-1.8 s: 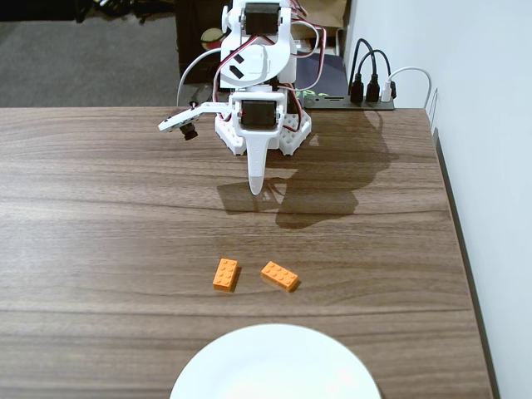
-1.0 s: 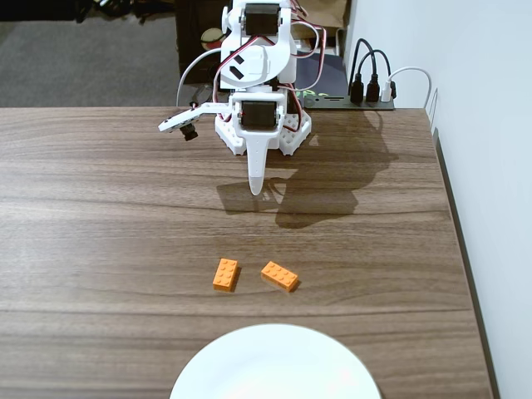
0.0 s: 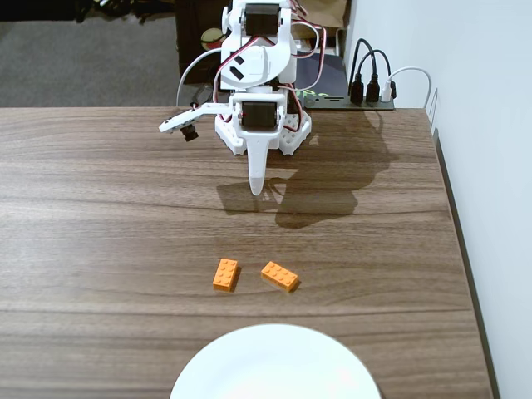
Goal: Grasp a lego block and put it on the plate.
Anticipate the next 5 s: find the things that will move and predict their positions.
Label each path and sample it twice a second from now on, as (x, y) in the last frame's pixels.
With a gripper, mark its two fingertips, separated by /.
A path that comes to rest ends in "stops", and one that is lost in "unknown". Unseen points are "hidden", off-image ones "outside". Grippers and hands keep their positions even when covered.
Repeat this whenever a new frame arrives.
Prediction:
gripper: (257, 194)/(256, 194) (245, 199)/(245, 199) (228, 206)/(229, 207) (187, 209)/(188, 209) (188, 236)/(203, 241) (209, 253)/(238, 259) (209, 265)/(238, 271) (208, 271)/(238, 277) (209, 276)/(238, 281) (210, 278)/(221, 280) (213, 275)/(223, 277)

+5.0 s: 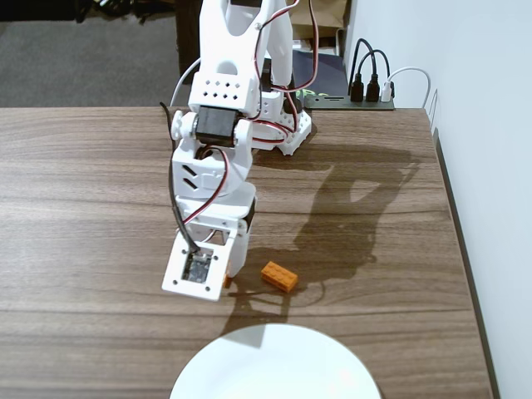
orange lego block: (222, 272) (234, 273) (248, 306) (261, 340) (271, 344) (271, 350) (271, 356) stops
gripper: (213, 275)/(223, 277) (225, 275)/(236, 277) (250, 315)/(262, 317) (258, 347)/(269, 350) (267, 347)/(278, 349) (264, 354)/(275, 355) (263, 346)/(281, 348) (258, 278)/(261, 278) (277, 220)/(278, 220) (262, 197)/(262, 198) (245, 191)/(246, 191)

